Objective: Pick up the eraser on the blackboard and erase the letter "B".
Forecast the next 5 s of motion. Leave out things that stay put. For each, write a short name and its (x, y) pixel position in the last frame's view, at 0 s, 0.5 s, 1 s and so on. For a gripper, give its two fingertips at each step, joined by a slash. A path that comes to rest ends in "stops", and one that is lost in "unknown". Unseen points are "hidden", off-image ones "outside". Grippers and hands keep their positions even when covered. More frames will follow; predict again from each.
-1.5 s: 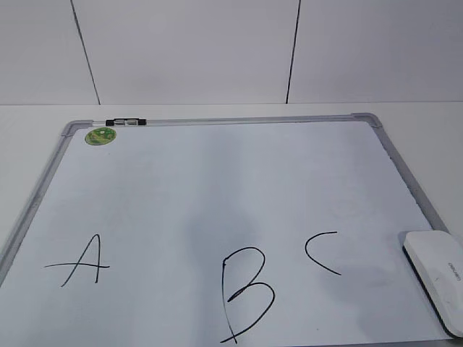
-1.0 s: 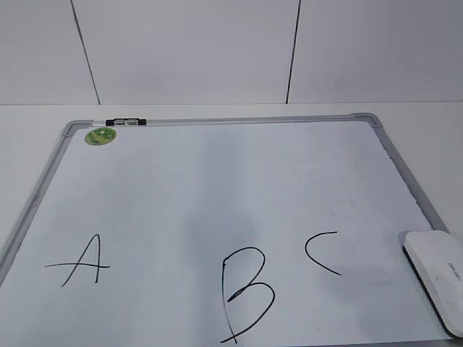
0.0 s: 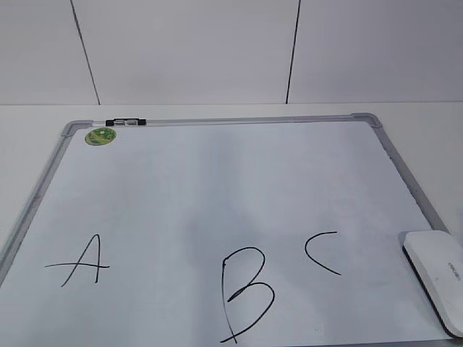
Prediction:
robot's left gripper: outside outside outside outside outside outside outside outside (26, 130)/(50, 132) (62, 149)/(82, 151) (68, 163)/(86, 164)

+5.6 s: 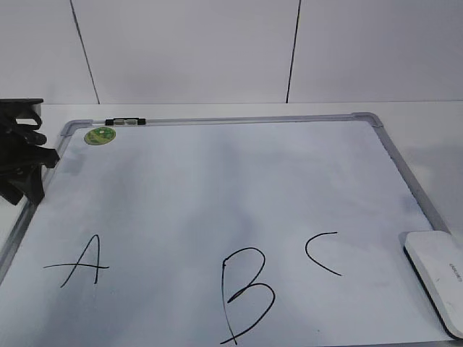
robot's right gripper: outside outside outside (446, 265)/outside (434, 264)/outside (422, 272)/outside (422, 270)/outside (422, 270)/outside (418, 272)/outside (426, 295)/outside (428, 294)/outside

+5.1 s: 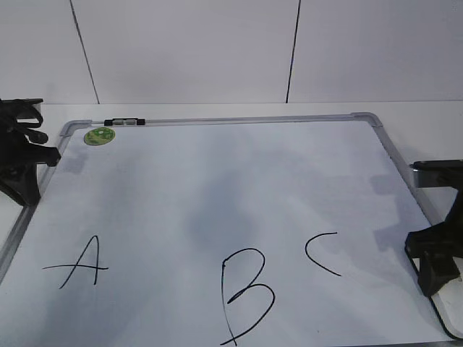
white eraser: (443, 283) (445, 282) (434, 259) (414, 224) (366, 231) (311, 248) (283, 262) (255, 286) (225, 305) (219, 308) (233, 296)
robot's left gripper: (78, 177)/(81, 177) (77, 179)/(80, 179) (76, 180)/(80, 180) (76, 181)/(79, 181) (75, 181)/(79, 182) (74, 183)/(77, 183) stops
robot's right gripper: (428, 294)/outside (432, 300)/outside (431, 269)/outside (394, 214)/(442, 217) (316, 253)/(358, 239) (270, 256)/(309, 239) (261, 276)/(298, 257) (228, 300)/(264, 271) outside/(220, 311) (185, 346)/(226, 308) (209, 308)/(249, 282)

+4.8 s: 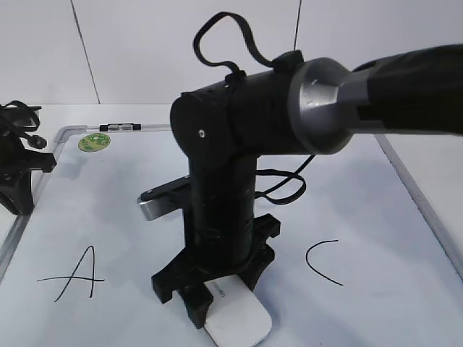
white eraser: (226, 304) (248, 279) (260, 251) (229, 286) (250, 317) (224, 328) (215, 330) (207, 332) (198, 333) (215, 334) (232, 335)
robot's right gripper: (194, 328)/(235, 297) (224, 291)/(262, 268) (244, 271)/(271, 237) (224, 315)/(231, 264) outside/(246, 294) outside/(216, 312) outside/(209, 319) outside/(204, 316) outside/(201, 323) outside/(206, 320) outside/(231, 321)

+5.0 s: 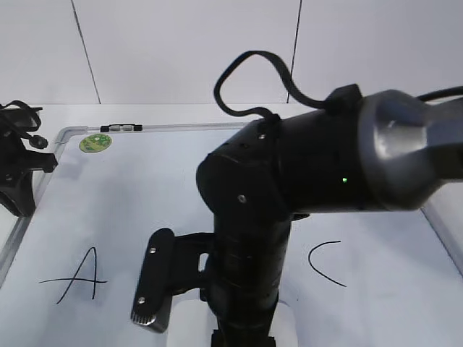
white eraser: (232, 335) (301, 315) (304, 311) (258, 343) (232, 336) (228, 334) (280, 320) (321, 311) (313, 266) (327, 233) (356, 209)
robot's right gripper: outside/(231, 321) outside/(306, 300) outside/(299, 293) outside/(246, 315) outside/(207, 316) outside/(220, 321) outside/(288, 308) outside/(327, 306) (293, 311)/(298, 255) (326, 215)/(357, 188) (377, 188)/(420, 179)

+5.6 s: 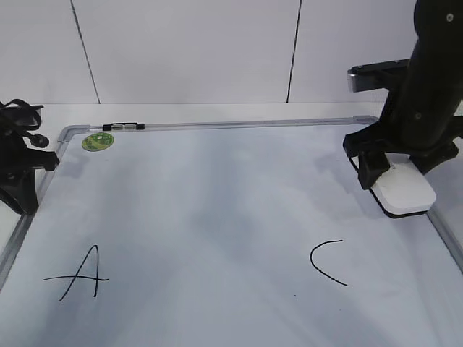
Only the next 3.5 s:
white eraser: (391, 179) (412, 186) (404, 182) (400, 184) (400, 185) stops
robot's right gripper: (364, 182)/(404, 174) (384, 191)/(425, 186) (383, 193)/(420, 186) (370, 191)/(406, 186) (378, 191)/(414, 187) (379, 192)/(415, 188) (378, 198)/(419, 194) (381, 180)/(425, 175)

